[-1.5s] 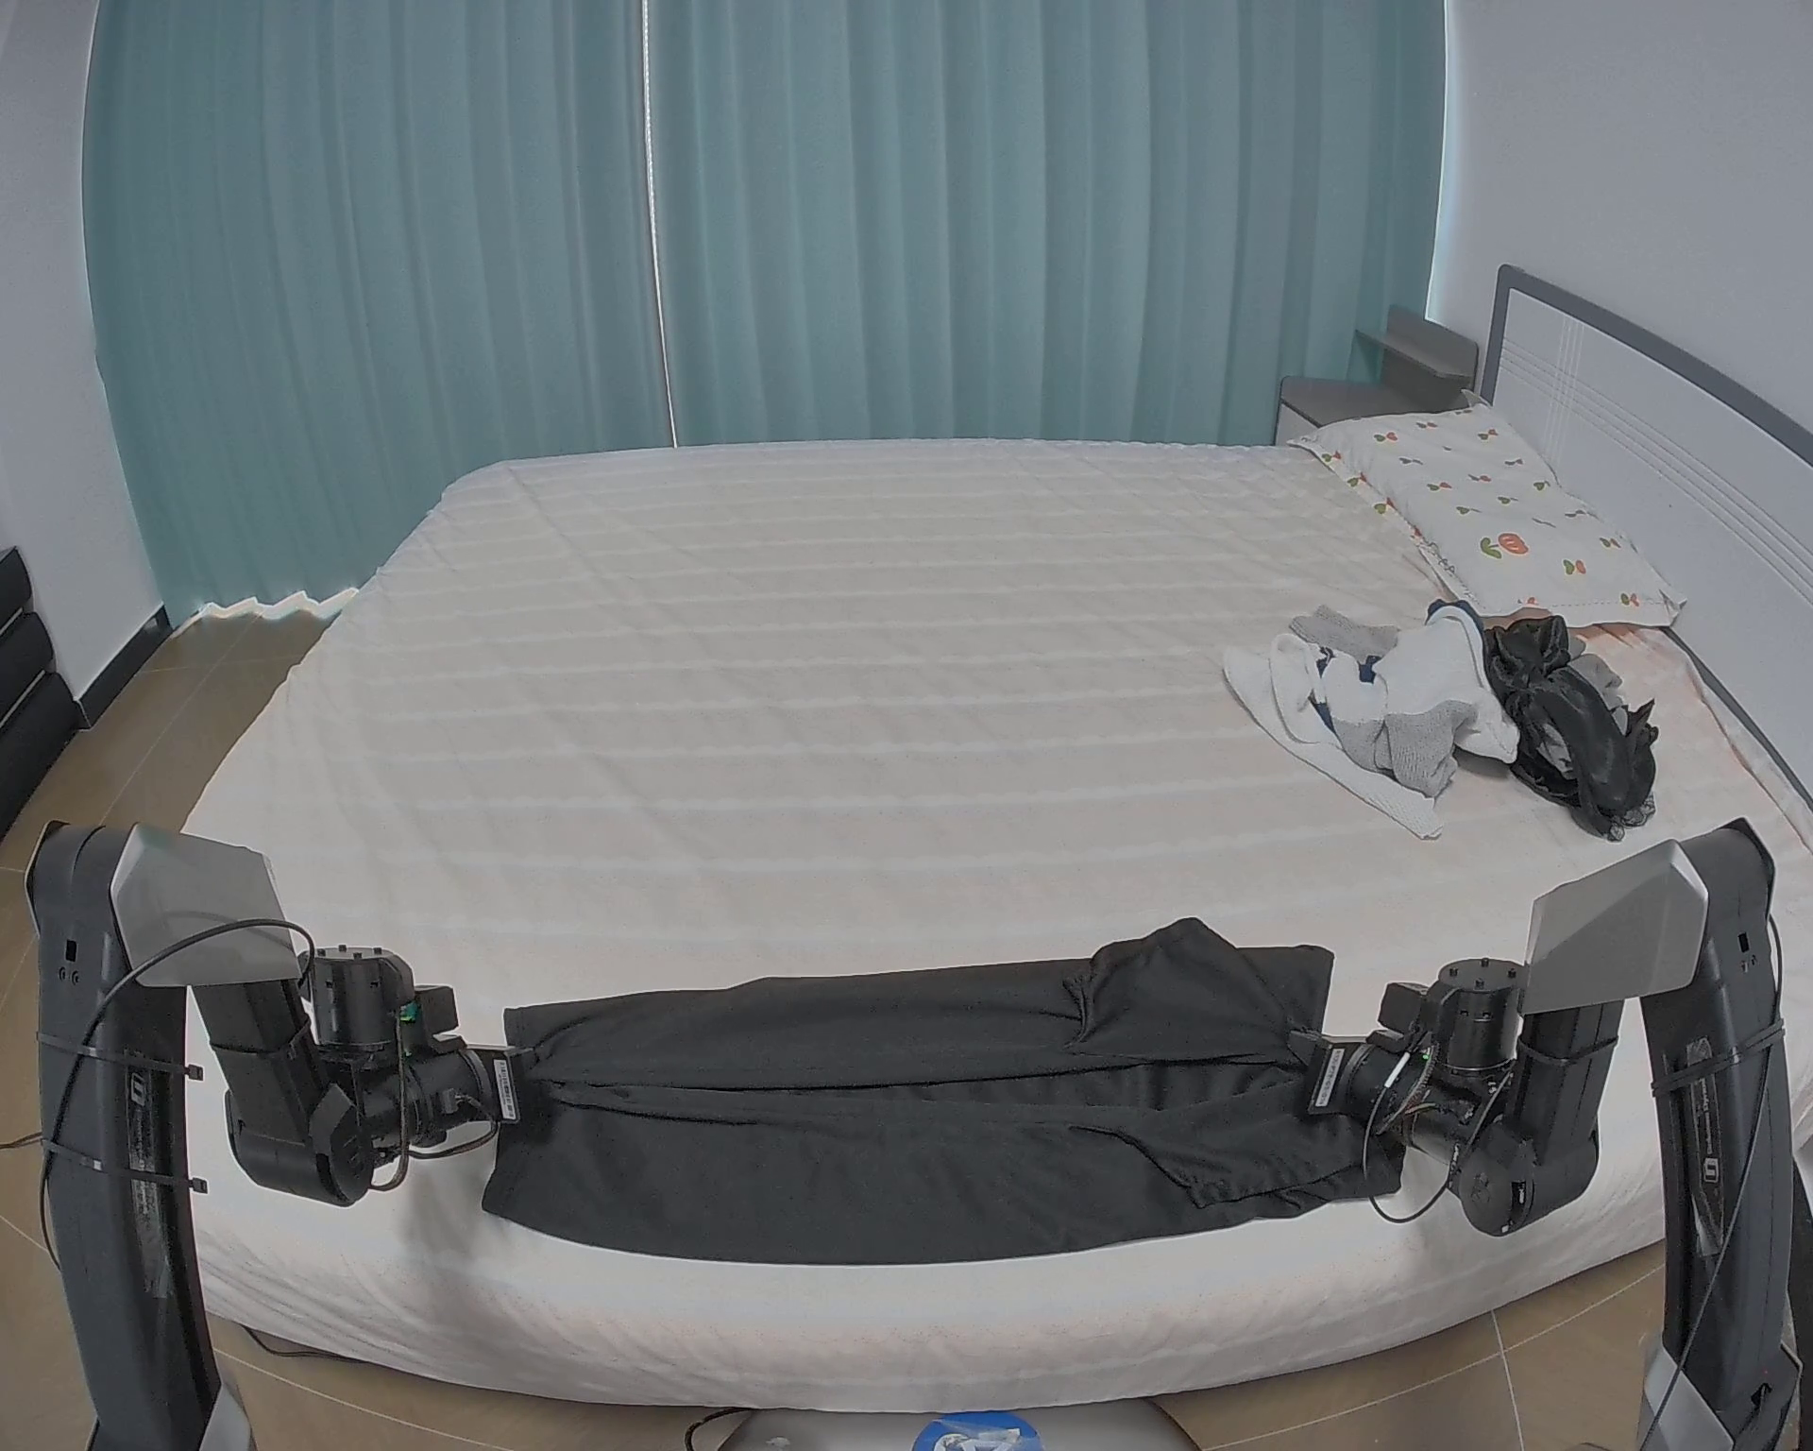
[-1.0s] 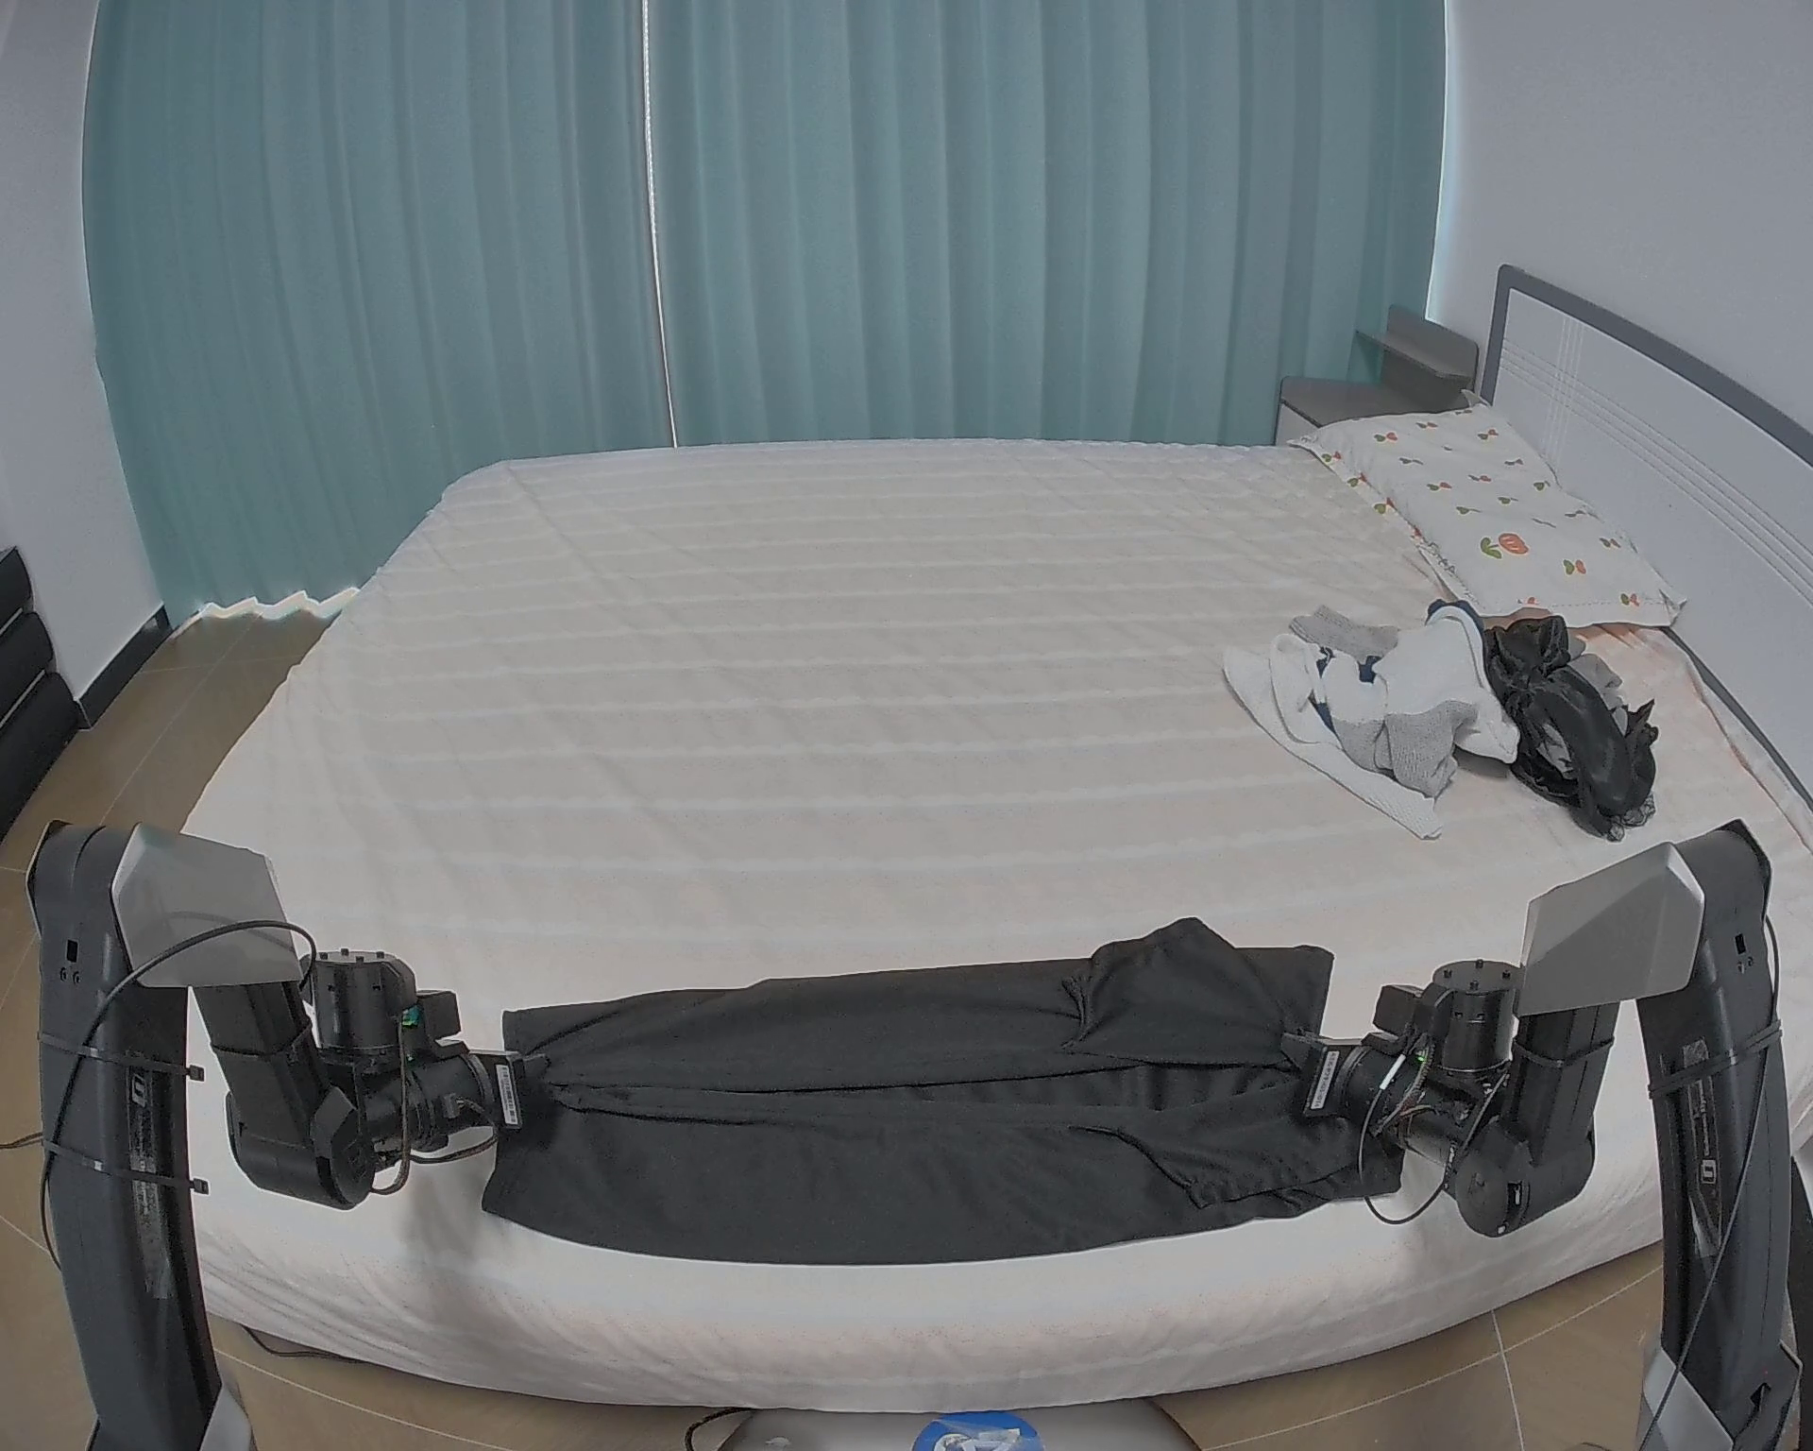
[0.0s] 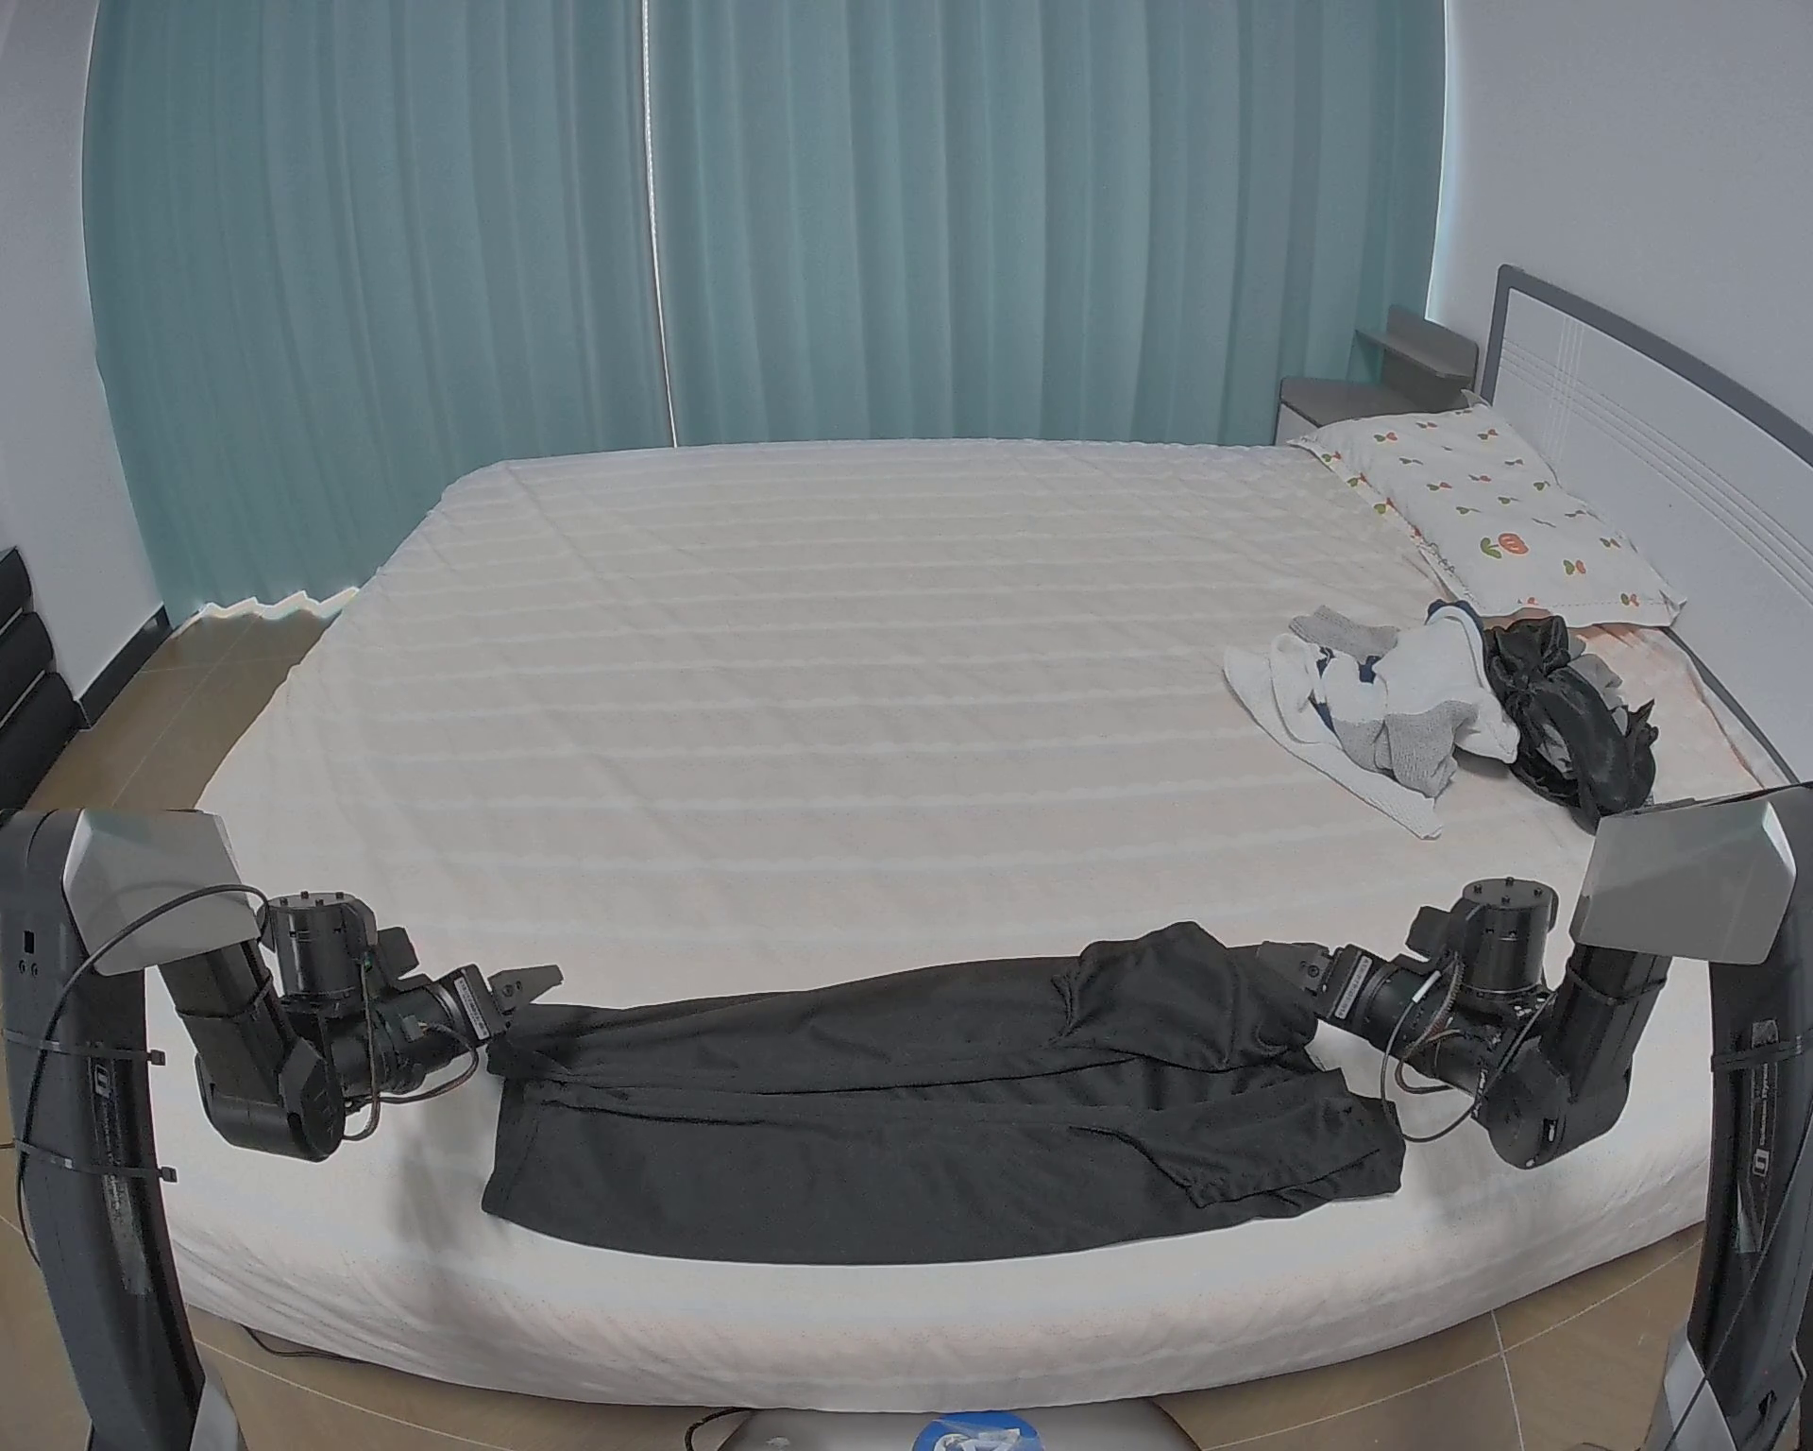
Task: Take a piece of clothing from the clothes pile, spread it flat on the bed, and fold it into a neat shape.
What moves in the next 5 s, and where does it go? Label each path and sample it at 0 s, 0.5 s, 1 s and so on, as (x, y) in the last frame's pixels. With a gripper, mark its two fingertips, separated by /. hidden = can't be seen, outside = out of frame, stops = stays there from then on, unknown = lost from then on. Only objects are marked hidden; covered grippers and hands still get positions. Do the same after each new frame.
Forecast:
robot's left gripper: (480, 1010)/(556, 972) (477, 989)/(543, 935) (479, 986)/(545, 933) (483, 988)/(550, 936) (487, 989)/(556, 938) (490, 1007)/(568, 961) (495, 1016)/(575, 972) (497, 1018)/(577, 973) (499, 1020)/(579, 975) (502, 1023)/(579, 982) (538, 1007)/(543, 1004)
robot's right gripper: (1267, 941)/(1344, 977) (1196, 925)/(1284, 947) (1224, 993)/(1247, 995) (1271, 1005)/(1276, 1005) (1247, 1010)/(1313, 1021) (1272, 977)/(1347, 1014) (1281, 968)/(1344, 1024) (1278, 973)/(1332, 1040) stops

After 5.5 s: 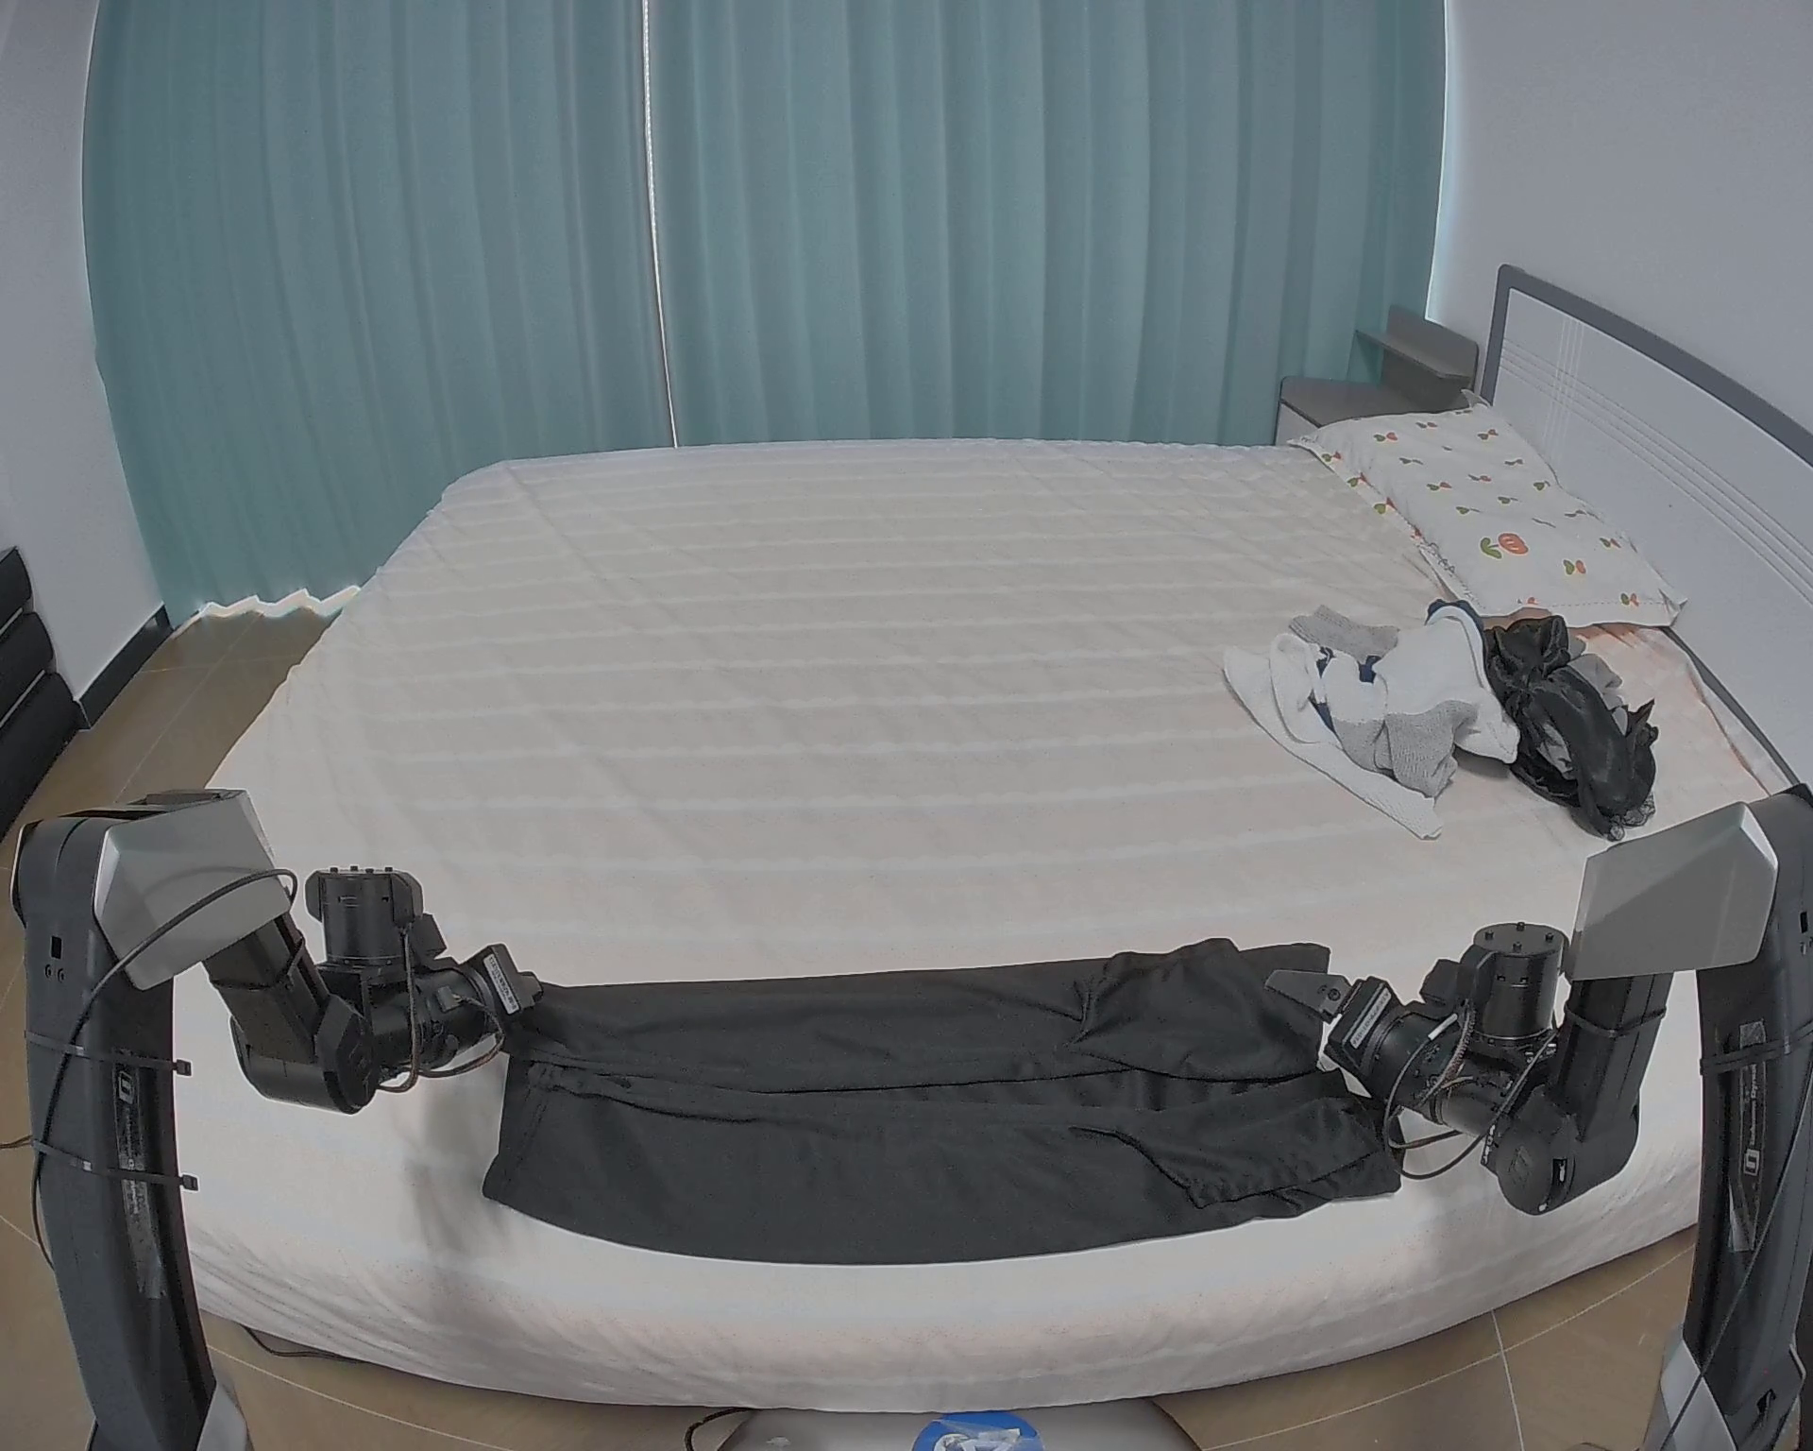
black trousers: (935, 1100) (932, 1097) (932, 1097) (932, 1097) (932, 1083) (932, 1068) stops
robot's left gripper: (530, 988)/(536, 985) (523, 980)/(529, 977) (484, 1001)/(561, 949) (489, 1055)/(577, 1006) (487, 1074)/(579, 1023) (482, 1045)/(563, 974) (506, 1035)/(583, 963) (524, 978)/(529, 973) (525, 970)/(529, 966) (524, 971)/(528, 966) (526, 988)/(531, 984)
robot's right gripper: (1277, 973)/(1331, 1039) (1283, 968)/(1336, 1034) (1283, 971)/(1336, 1037) (1283, 973)/(1336, 1039) (1281, 978)/(1334, 1044) (1277, 981)/(1331, 1047) (1269, 981)/(1324, 1046) (1243, 944)/(1302, 1014) (1310, 893)/(1366, 971) (1268, 901)/(1329, 977) (1238, 1002)/(1309, 1073)

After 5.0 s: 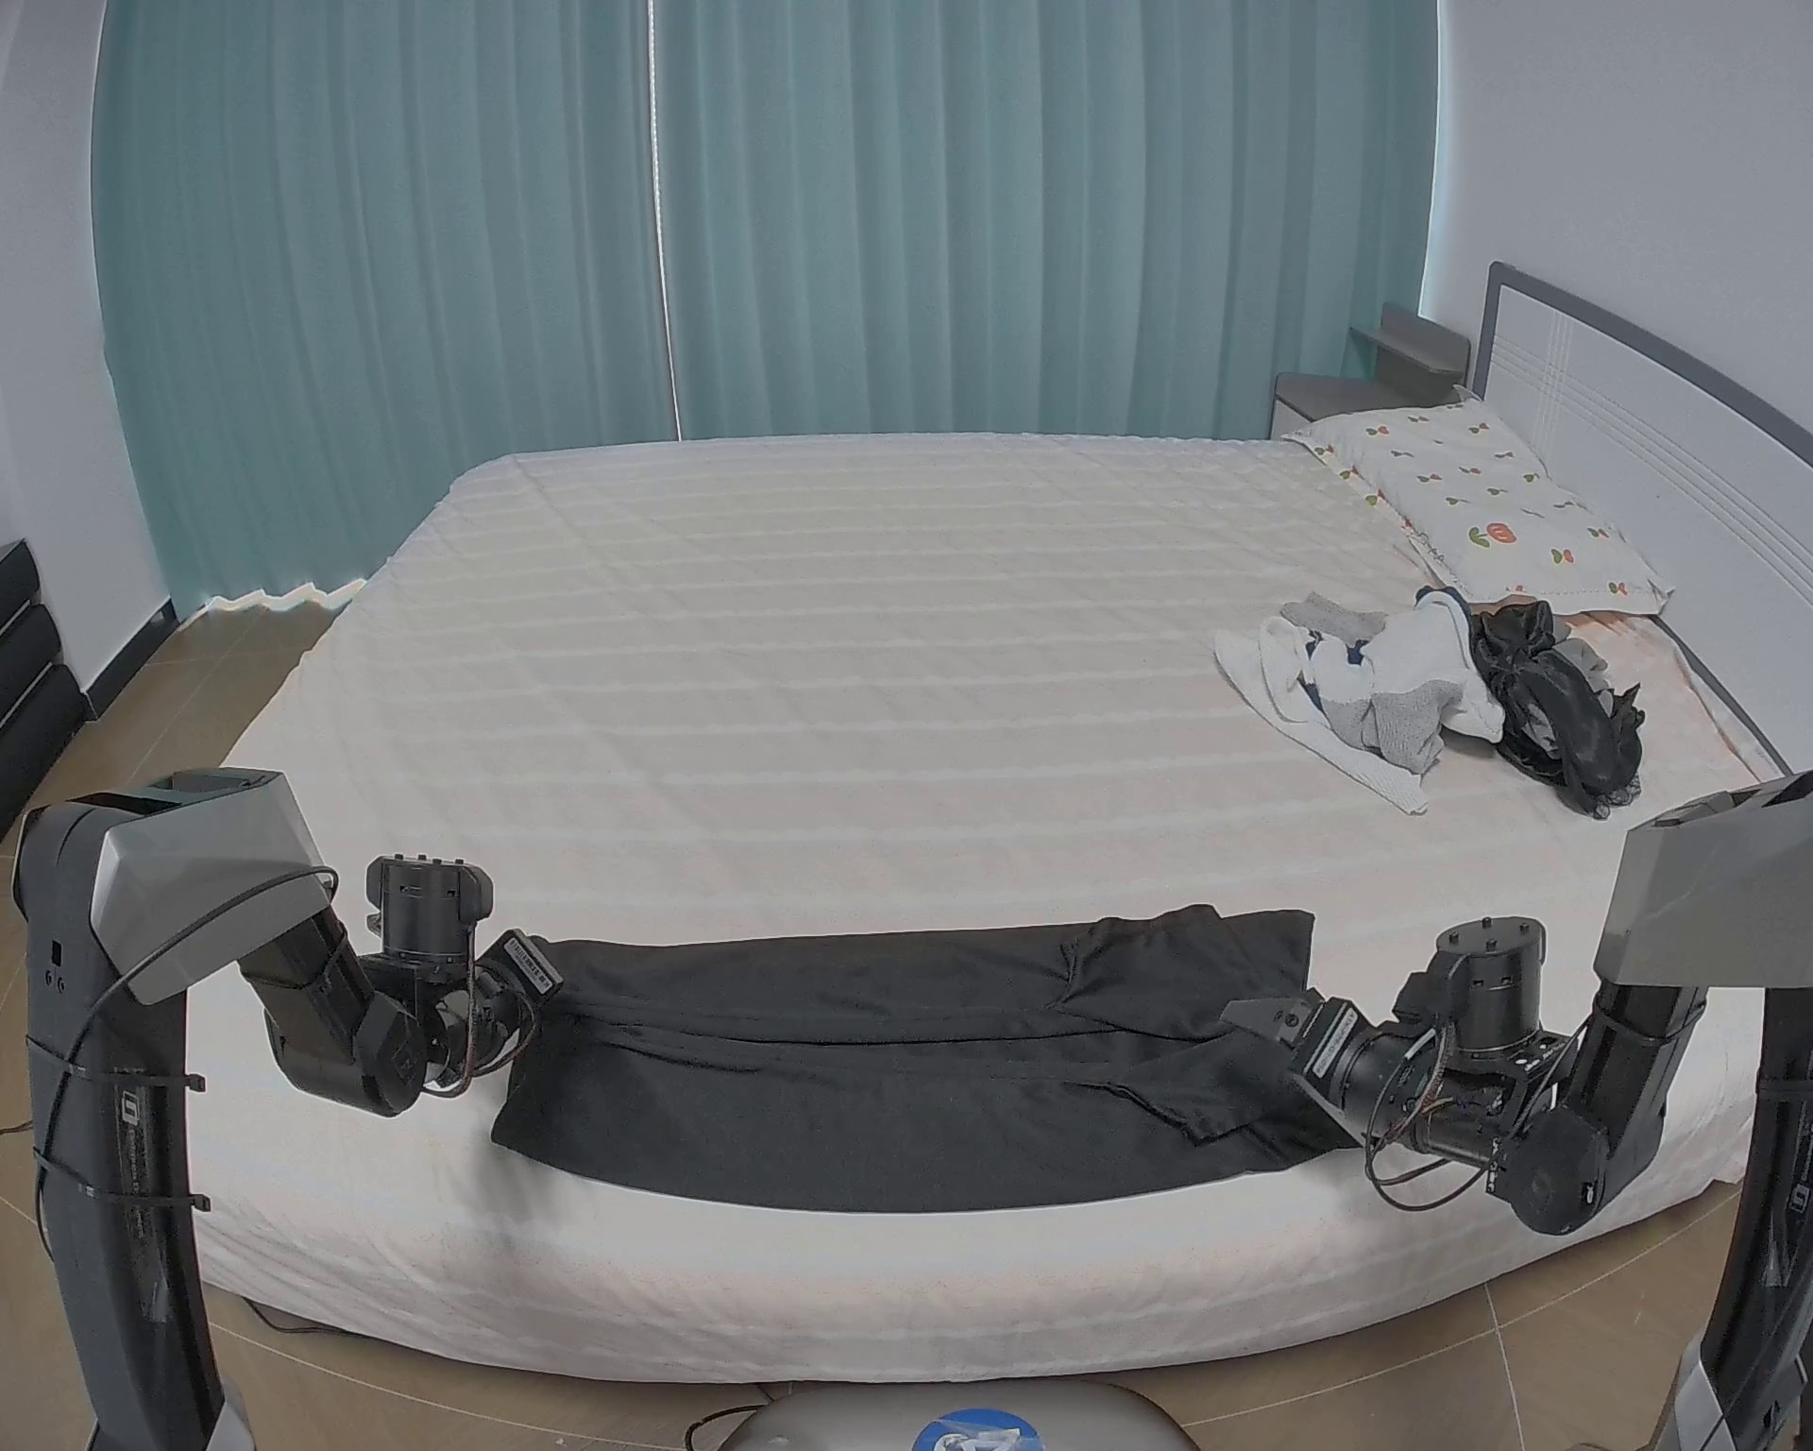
robot's left gripper: (526, 988)/(531, 984) (480, 1033)/(550, 952) (471, 1028)/(531, 939) stops
robot's right gripper: (1238, 1002)/(1309, 1073) (1219, 1031)/(1295, 1100) (1247, 1039)/(1314, 1116) (1243, 1037)/(1309, 1113) (1264, 1061)/(1286, 1087) (1285, 1090)/(1289, 1094) (1281, 1106)/(1286, 1112) (1273, 1062)/(1342, 1134) (1297, 979)/(1364, 1042) (1277, 991)/(1350, 1035) (1309, 1027)/(1334, 1039)

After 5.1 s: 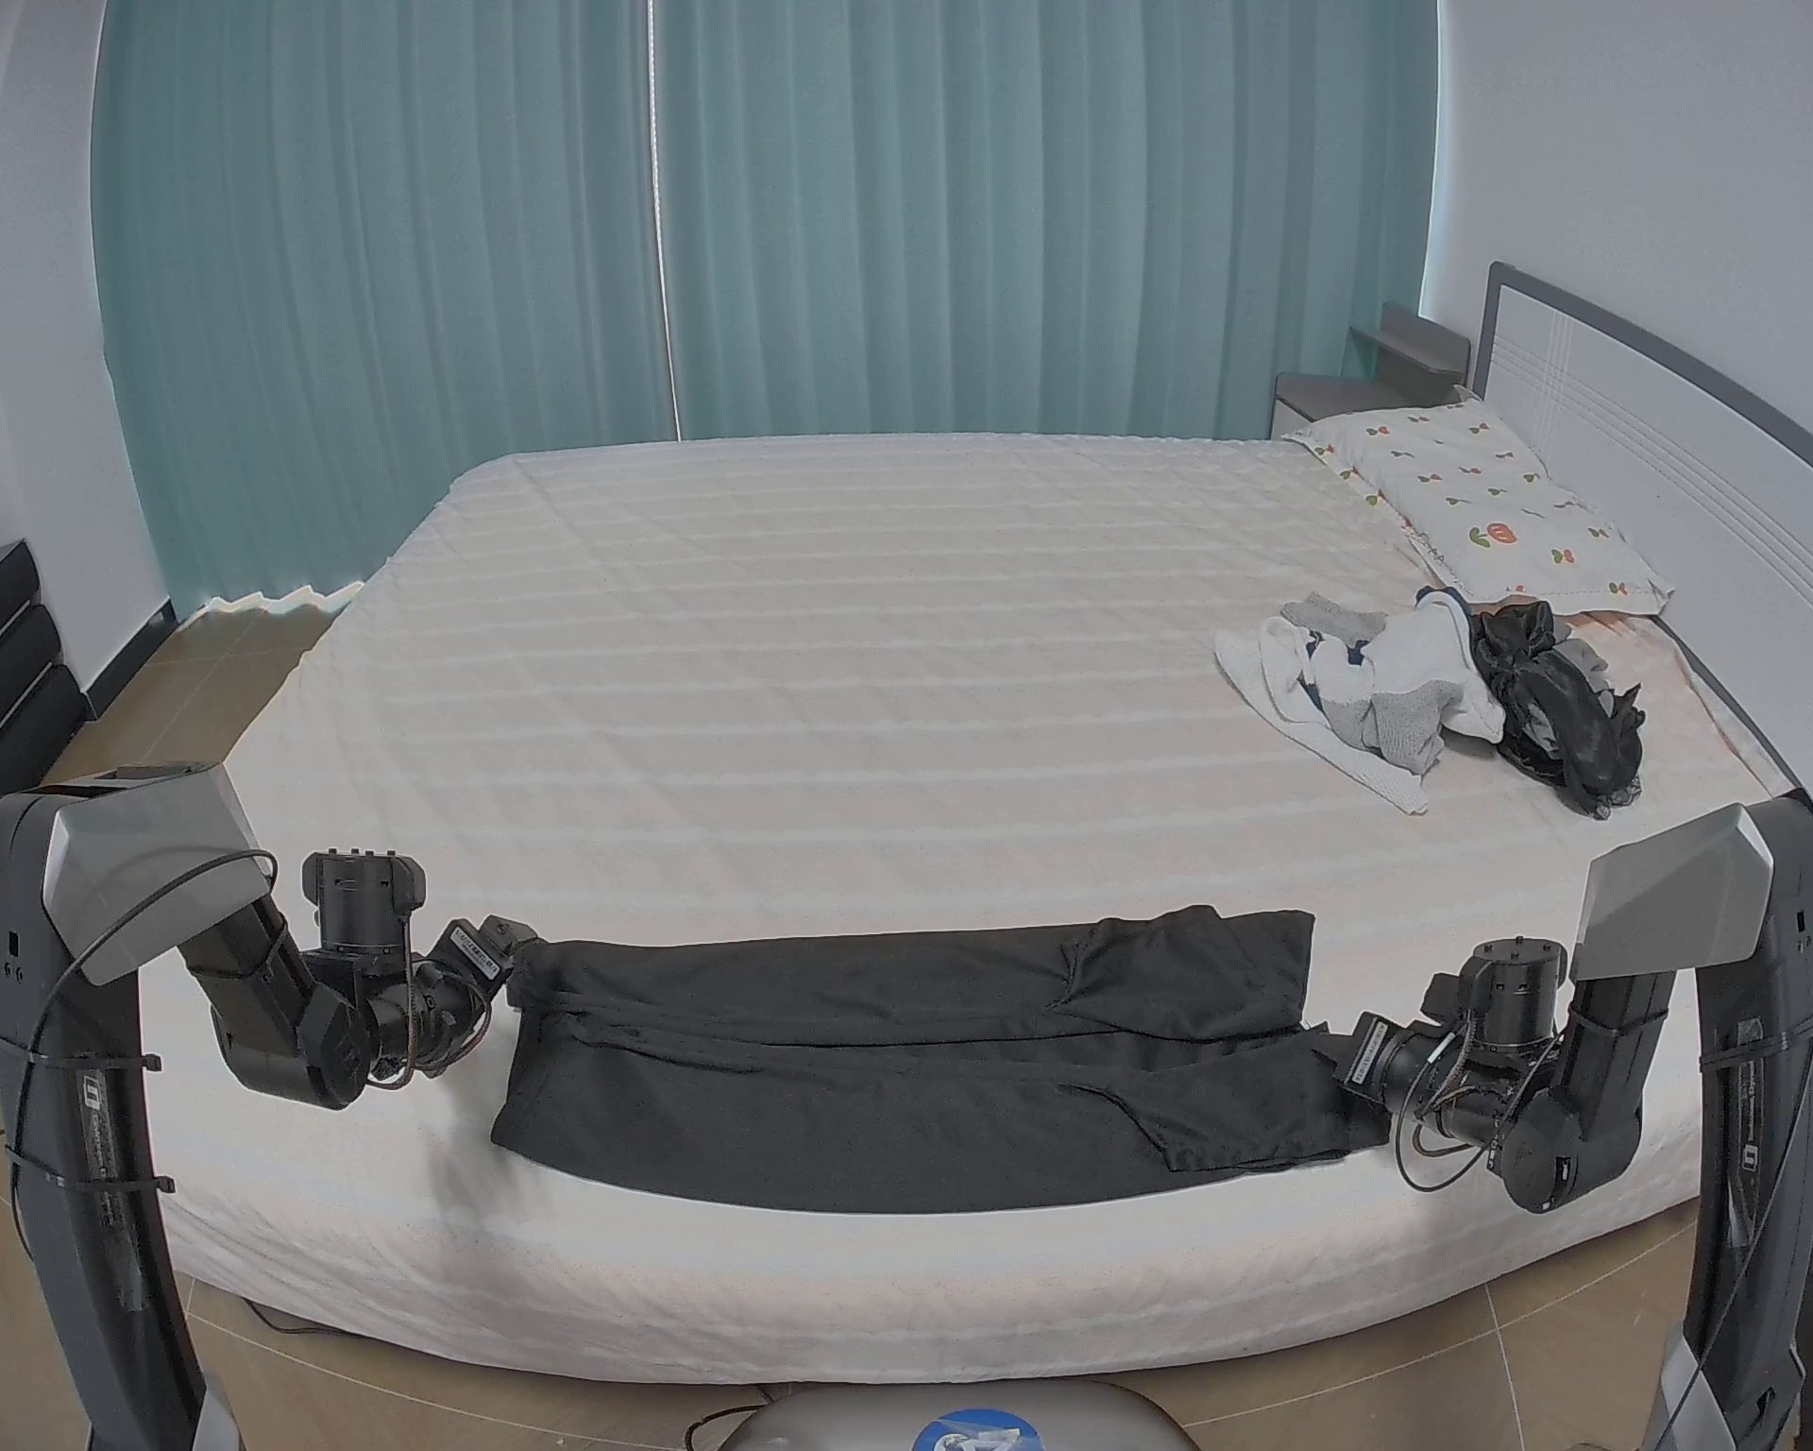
robot's left gripper: (470, 1024)/(532, 937) (474, 1023)/(536, 936) (494, 1024)/(562, 943) (520, 969)/(524, 965) (524, 935)/(528, 930) (525, 933)/(528, 929) (524, 937)/(528, 932) (524, 932)/(528, 927) (524, 927)/(528, 923) (506, 820)/(509, 815) (511, 908)/(515, 904)
robot's right gripper: (1325, 1031)/(1332, 1034) (1335, 1030)/(1356, 1042) (1326, 989)/(1392, 1045) (1296, 946)/(1364, 1007) (1188, 907)/(1260, 991) (1201, 927)/(1275, 1010) (1225, 942)/(1303, 1020) (1215, 950)/(1290, 1016) (1259, 990)/(1263, 994) (1296, 858)/(1299, 862) (1304, 924)/(1307, 928)

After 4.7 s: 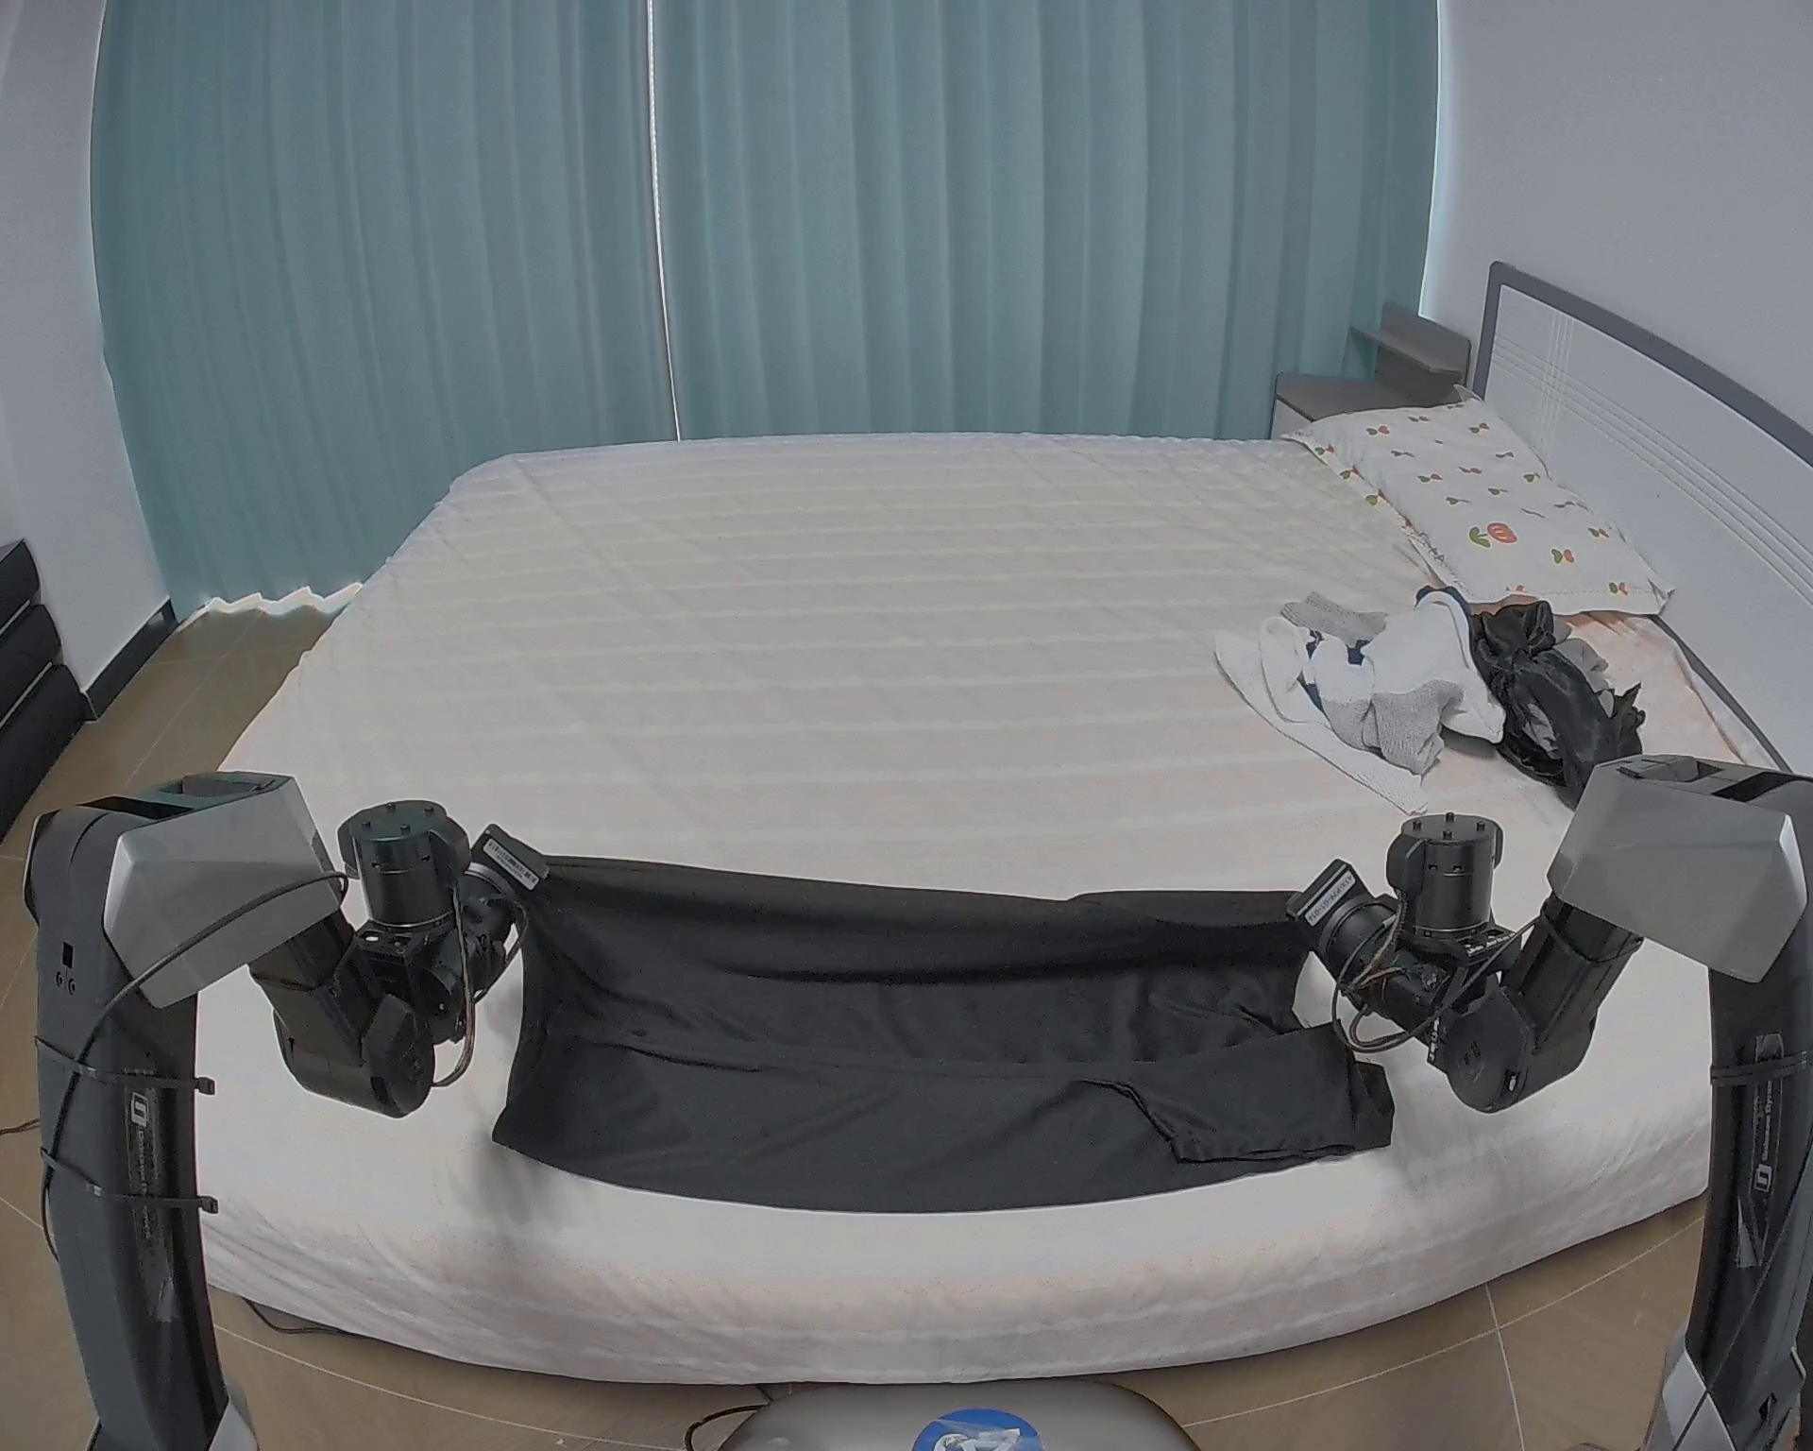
robot's left gripper: (509, 857)/(513, 852) (512, 938)/(517, 934) (503, 978)/(508, 976) (505, 1035)/(511, 1034) (498, 1024)/(521, 1018) (453, 1035)/(546, 993) (463, 1012)/(516, 931) (458, 995)/(509, 911) stops
robot's right gripper: (1304, 895)/(1307, 900) (1303, 954)/(1306, 958) (1298, 1000)/(1302, 1003) (1299, 1014)/(1304, 1016) (1297, 1023)/(1315, 1035) (1286, 946)/(1368, 1003) (1206, 921)/(1293, 960) (1178, 937)/(1264, 969) (1238, 960)/(1243, 961) (1249, 957)/(1267, 964) (1153, 893)/(1252, 921)

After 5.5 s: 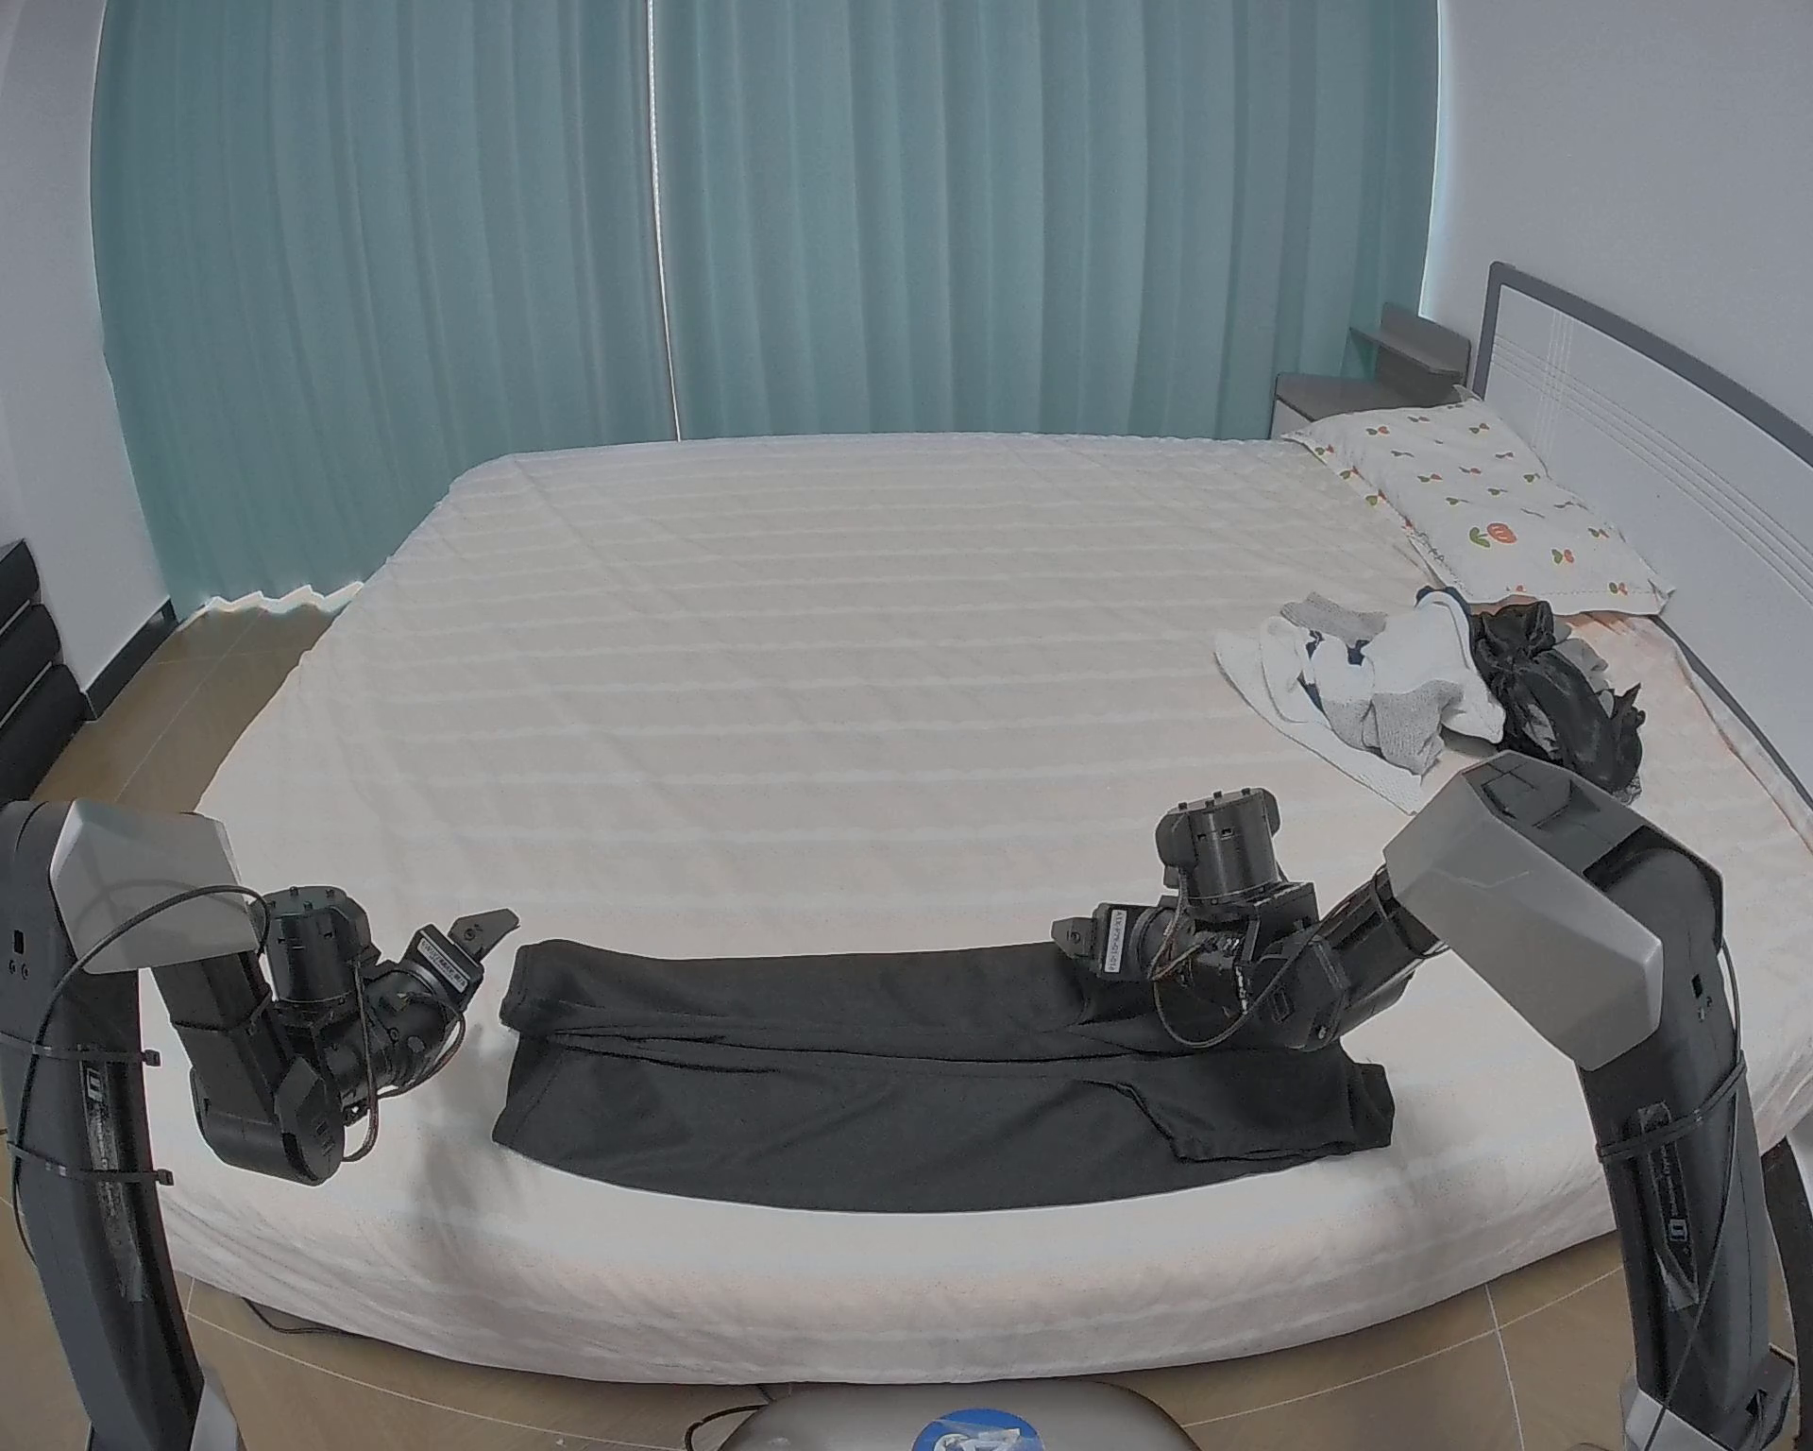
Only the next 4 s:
robot's left gripper: (462, 1002)/(513, 919) (466, 1004)/(518, 921) (469, 1006)/(521, 924) (464, 1030)/(527, 957) (469, 1092)/(545, 1032) (473, 1119)/(562, 1074) (495, 1151)/(501, 1149) (462, 1166)/(476, 1163) (409, 1100)/(505, 1059)
robot's right gripper: (1069, 916)/(1179, 925) (1111, 929)/(1117, 929) (1101, 914)/(1107, 914) (1051, 858)/(1160, 880) (1135, 920)/(1240, 969) (1256, 950)/(1325, 1031) (1273, 982)/(1339, 1064) stops

